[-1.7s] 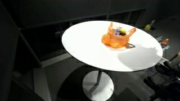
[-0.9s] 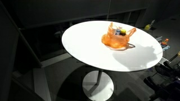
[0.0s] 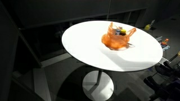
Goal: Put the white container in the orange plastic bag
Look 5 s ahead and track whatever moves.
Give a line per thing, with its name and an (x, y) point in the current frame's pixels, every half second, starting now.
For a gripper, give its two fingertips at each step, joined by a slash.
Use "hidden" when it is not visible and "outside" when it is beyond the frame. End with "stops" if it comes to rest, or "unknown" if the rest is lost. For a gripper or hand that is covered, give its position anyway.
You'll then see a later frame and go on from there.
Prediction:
gripper: outside outside outside outside outside (141, 4)/(137, 5) (133, 12)/(128, 13) (132, 13)/(127, 14) (128, 18)/(123, 19) (124, 24)/(120, 26) (122, 27)/(119, 29)

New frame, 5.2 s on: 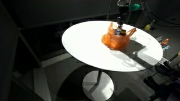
white container with orange label: (119, 32) (119, 28) (121, 19) (121, 18) (122, 21) (123, 25) (123, 29) (121, 33) (119, 38) stops
gripper: (121, 27)/(119, 28) (121, 24)/(119, 25) (122, 15)/(121, 16) (122, 12)/(121, 14) (125, 17)/(125, 18) (125, 21)/(126, 23) (124, 24)/(125, 25) (121, 27)/(122, 29) (120, 32)/(121, 34) (120, 31)/(121, 34) (130, 20)/(129, 23)

